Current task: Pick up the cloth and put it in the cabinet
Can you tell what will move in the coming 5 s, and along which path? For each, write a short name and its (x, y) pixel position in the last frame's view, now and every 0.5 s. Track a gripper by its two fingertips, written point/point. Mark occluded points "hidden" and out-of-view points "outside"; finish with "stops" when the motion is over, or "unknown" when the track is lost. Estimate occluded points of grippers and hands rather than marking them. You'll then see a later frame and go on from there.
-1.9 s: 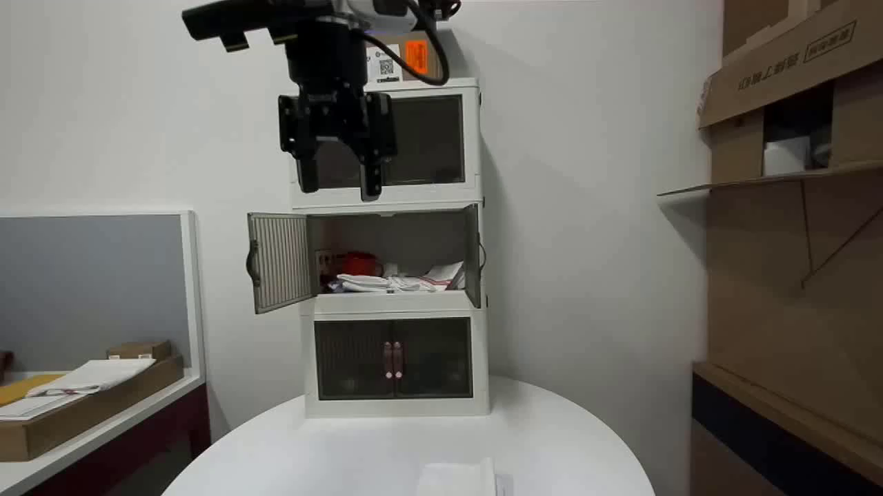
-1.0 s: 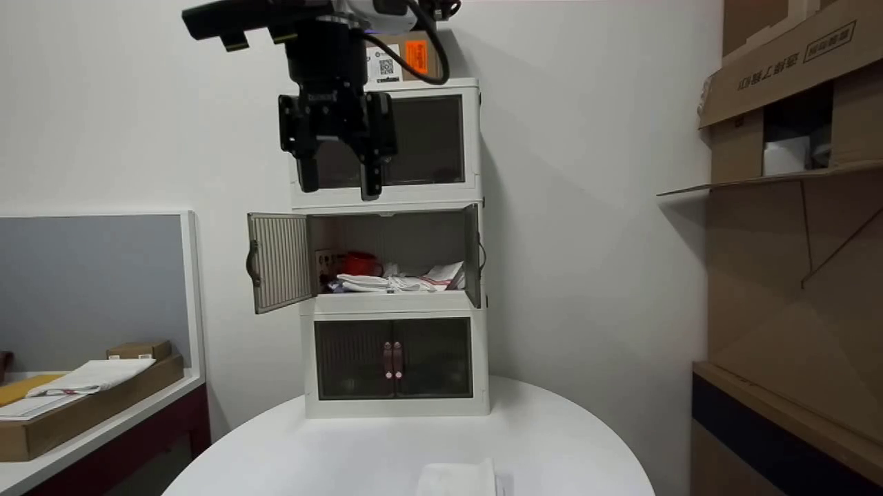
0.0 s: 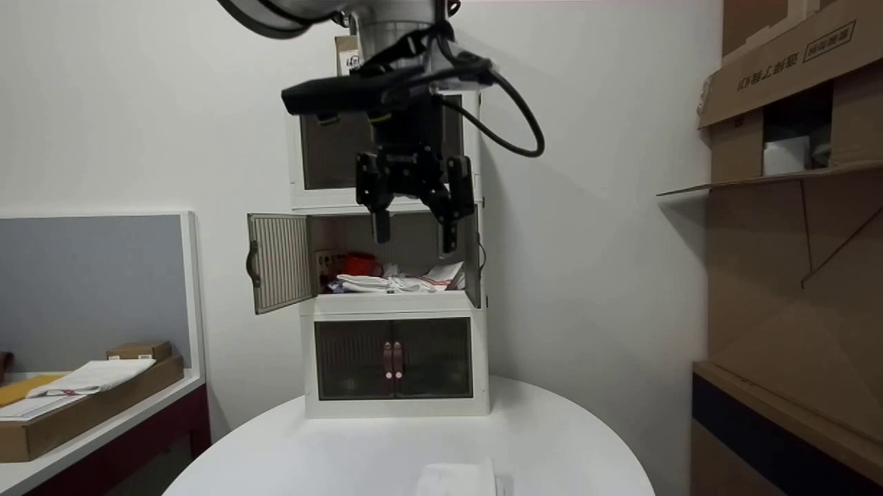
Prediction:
white cloth with blue stripes: (462, 485) (462, 485) (462, 485) (462, 485) (462, 485) (462, 485) (462, 485) (462, 485) (462, 485) (460, 486) (444, 456)
gripper: (446, 256)/(388, 244) (490, 337)/(433, 320) (482, 402)/(430, 380) (479, 425)/(428, 401) (457, 432)/(412, 405) (483, 470)/(438, 444) outside/(456, 486) outside outside outside outside

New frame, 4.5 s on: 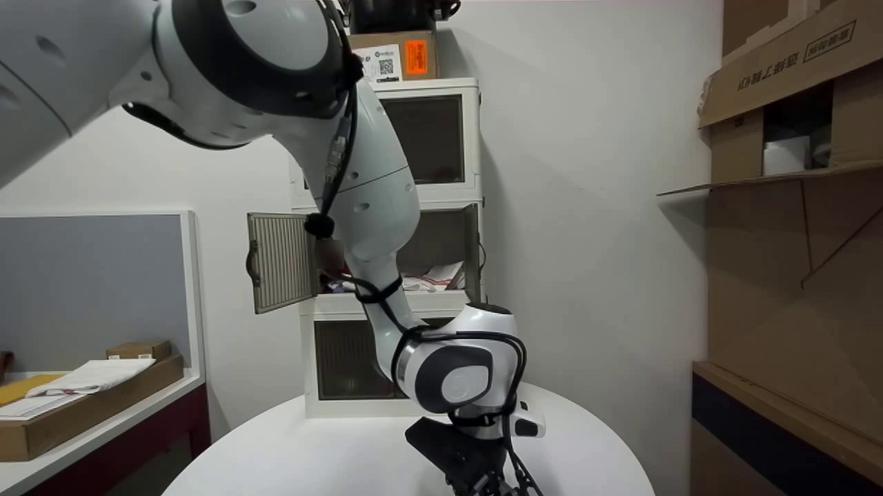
white cloth with blue stripes: (459, 486) (443, 454) (427, 421) (410, 373) (398, 311) (401, 262) (404, 252) (404, 255) (398, 265) (394, 272) (394, 273)
gripper: outside outside (436, 431)/(433, 427) (413, 358)/(410, 355) (396, 300)/(393, 297) (400, 243)/(397, 241) (401, 237)/(398, 234) (402, 240)/(399, 237) (402, 248)/(399, 246) (396, 261)/(393, 259) (404, 260)/(402, 257)

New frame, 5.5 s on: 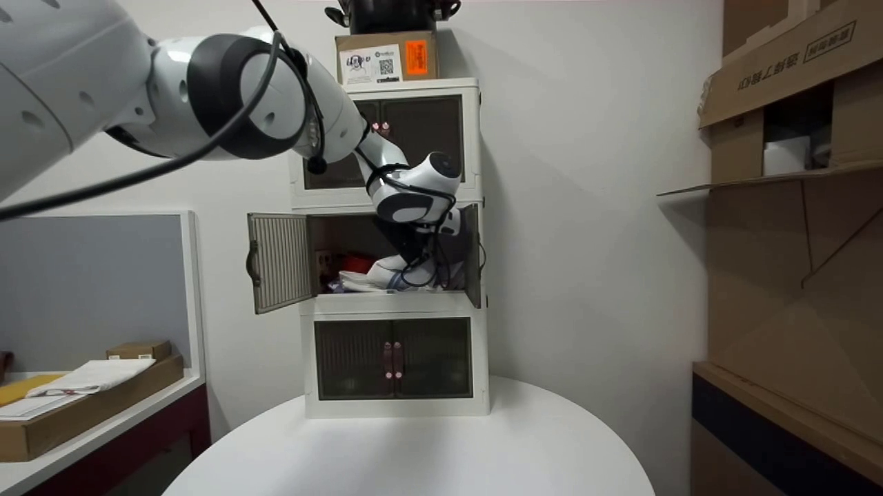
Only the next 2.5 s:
gripper: (411, 266)/(399, 251) (416, 269)/(395, 246) (422, 260)/(396, 240) (421, 246)/(389, 228) (451, 258)/(408, 251) (440, 260)/(395, 253)

